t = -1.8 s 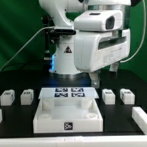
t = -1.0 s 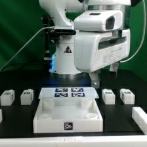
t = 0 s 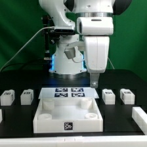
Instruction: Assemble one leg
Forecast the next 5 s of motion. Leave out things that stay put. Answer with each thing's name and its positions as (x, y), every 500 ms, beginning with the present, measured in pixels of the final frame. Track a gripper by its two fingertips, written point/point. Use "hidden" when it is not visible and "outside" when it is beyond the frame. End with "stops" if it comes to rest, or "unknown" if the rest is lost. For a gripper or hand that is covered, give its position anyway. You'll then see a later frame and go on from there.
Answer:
white square tabletop: (68, 115) (68, 115) (68, 115) (68, 115) (68, 115) (68, 115) (67, 115) (82, 118) (105, 123) (108, 124) (108, 124)
gripper: (94, 87)/(91, 80) (80, 89)/(78, 82) (69, 96)/(68, 89) (65, 106)/(66, 98) (65, 108)/(65, 101) (65, 105)/(65, 104) (65, 105)/(65, 104) (74, 106)/(74, 106) (99, 113)/(99, 112) (100, 114)/(100, 113) (100, 116)/(99, 111)

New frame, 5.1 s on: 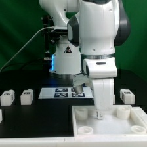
gripper: (101, 118)/(98, 110) (101, 119)/(98, 109) (101, 119)/(98, 109) (110, 101)/(115, 94) (110, 101)/(115, 94) (110, 101)/(115, 94) (122, 97)/(138, 92) (126, 96)/(146, 93) (124, 93)/(144, 91) (122, 94)/(142, 93) (121, 96)/(140, 96)

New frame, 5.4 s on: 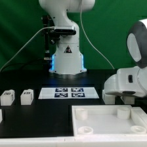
white table leg with tags: (127, 96) (128, 96) (129, 96) (133, 89) (139, 77) (141, 74) (144, 72) (145, 71) (145, 85) (146, 94) hidden
gripper: (120, 97)/(139, 98) (125, 97)/(134, 98) (125, 97)/(134, 98) (127, 90)/(136, 91) (134, 74)/(144, 74) (141, 71)/outside (140, 66)/outside (142, 64)/outside (142, 82)/outside (142, 93)/outside outside

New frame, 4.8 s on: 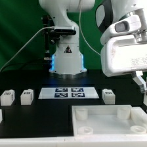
white square tabletop: (108, 124) (108, 124) (108, 124) (108, 124) (108, 124) (106, 124) stops
white table leg with tags: hidden (135, 103) (136, 106) (140, 109) (140, 112) (139, 114) stops
gripper: outside (137, 95)/outside (132, 101)/(144, 99) (137, 103)/outside (135, 108)/outside (135, 110)/outside (129, 110)/outside (126, 110)/outside (127, 111)/outside (130, 105)/outside (132, 110)/outside

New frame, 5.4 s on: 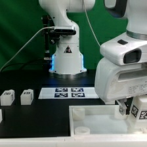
white square tabletop: (105, 124) (107, 123) (108, 123) stops
white table leg with tags: (139, 115) (141, 113) (141, 112) (139, 113) (139, 113) (140, 113) (140, 113) (140, 113) (143, 113) (139, 114) (139, 114)
gripper: (128, 114)/outside (135, 111)/outside (137, 110)/outside (139, 110)/outside (142, 110)/outside (138, 106)/outside (131, 108)/outside (128, 114)/outside (134, 114)/outside (133, 114)/(146, 117) (136, 113)/(143, 119)

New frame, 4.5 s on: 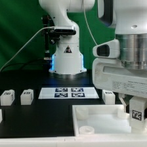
gripper: (133, 114)/(146, 117) (136, 113)/(143, 119) (144, 114)/outside (136, 111)/outside (130, 114)/outside (125, 115)/outside (134, 115)/(146, 117) (136, 114)/(144, 119) (139, 114)/(141, 119) (135, 112)/outside (130, 114)/outside

